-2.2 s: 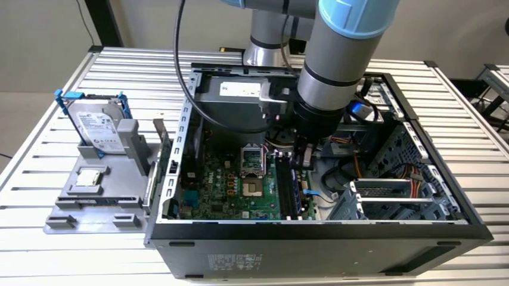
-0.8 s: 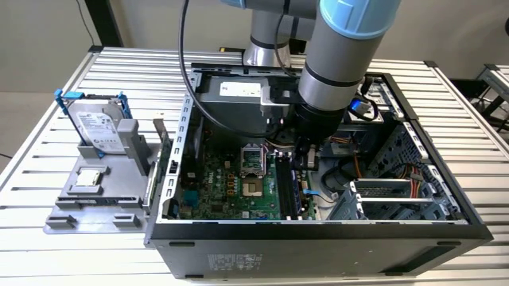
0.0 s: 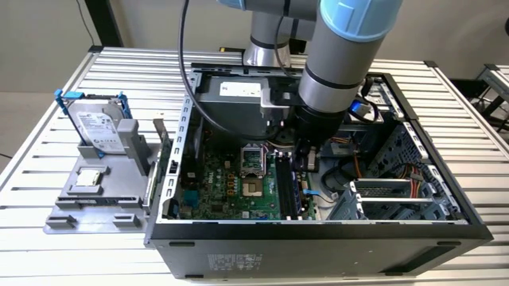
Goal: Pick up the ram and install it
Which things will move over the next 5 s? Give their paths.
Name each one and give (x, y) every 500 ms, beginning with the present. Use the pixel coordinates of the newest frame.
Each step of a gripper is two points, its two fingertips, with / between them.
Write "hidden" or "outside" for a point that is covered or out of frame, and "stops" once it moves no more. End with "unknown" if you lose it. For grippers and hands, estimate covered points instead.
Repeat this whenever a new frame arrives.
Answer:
gripper: (296, 169)/(296, 169) (296, 170)/(296, 170) (296, 172)/(296, 172) (296, 174)/(296, 174) (295, 177)/(295, 177) (295, 179)/(295, 179) (295, 177)/(295, 177) (297, 173)/(297, 173) (298, 169)/(298, 169) (300, 164)/(300, 164) (302, 158)/(302, 158)

